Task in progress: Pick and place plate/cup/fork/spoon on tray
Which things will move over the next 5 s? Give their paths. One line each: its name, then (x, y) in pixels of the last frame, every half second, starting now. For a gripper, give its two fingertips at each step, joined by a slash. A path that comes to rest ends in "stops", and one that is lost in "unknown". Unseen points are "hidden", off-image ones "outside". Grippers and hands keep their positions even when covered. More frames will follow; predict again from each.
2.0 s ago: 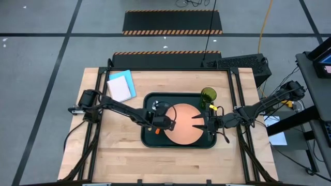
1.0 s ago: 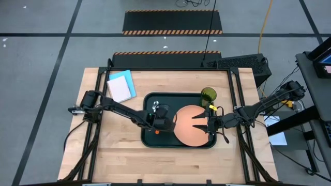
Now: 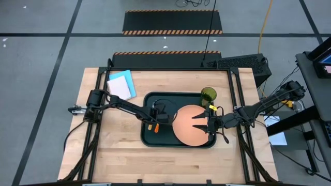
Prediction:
salmon pink plate: (192, 126) (192, 126) (192, 126) (192, 126) (190, 127) (184, 123) (184, 123) (184, 123) (183, 123) stops
robot's left gripper: (163, 112)/(164, 112) (174, 111)/(175, 111) (177, 117)/(177, 117) (179, 120)/(179, 120) (174, 119)/(174, 119) (167, 114)/(167, 114) (173, 119)/(174, 119) (169, 117)/(169, 117) (165, 115)/(166, 115) (171, 112)/(171, 112) (170, 111)/(170, 111)
robot's right gripper: (192, 125)/(192, 118) (192, 125)/(192, 118) (192, 125)/(192, 118) (192, 123)/(192, 120) (192, 124)/(192, 123) (192, 124)/(192, 124) (193, 124)/(193, 124) (193, 124)/(193, 124) (194, 122)/(194, 122) (194, 121)/(194, 121) (205, 117)/(205, 117)

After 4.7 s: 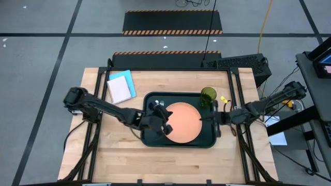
robot's left gripper: (173, 112)/(173, 112) (166, 110)/(166, 111) (161, 124)/(162, 125) (153, 124)/(153, 124) (148, 124)/(148, 124) (141, 117)/(141, 117) (138, 115)/(138, 115) stops
robot's right gripper: (199, 120)/(199, 120) (206, 116)/(206, 116) (203, 119)/(203, 119) (205, 122)/(205, 122) (208, 121)/(208, 121) (207, 121)/(207, 121) (206, 121)/(206, 121) (209, 121)/(209, 121) (211, 122)/(211, 122) (208, 115)/(208, 115) (207, 109)/(207, 109)

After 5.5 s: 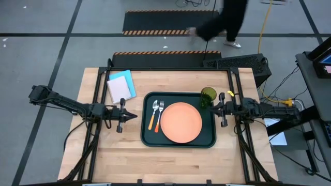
robot's left gripper: (137, 117)/(137, 117) (136, 114)/(136, 114) (135, 112)/(135, 113) (133, 110)/(133, 110) (131, 108)/(131, 108) stops

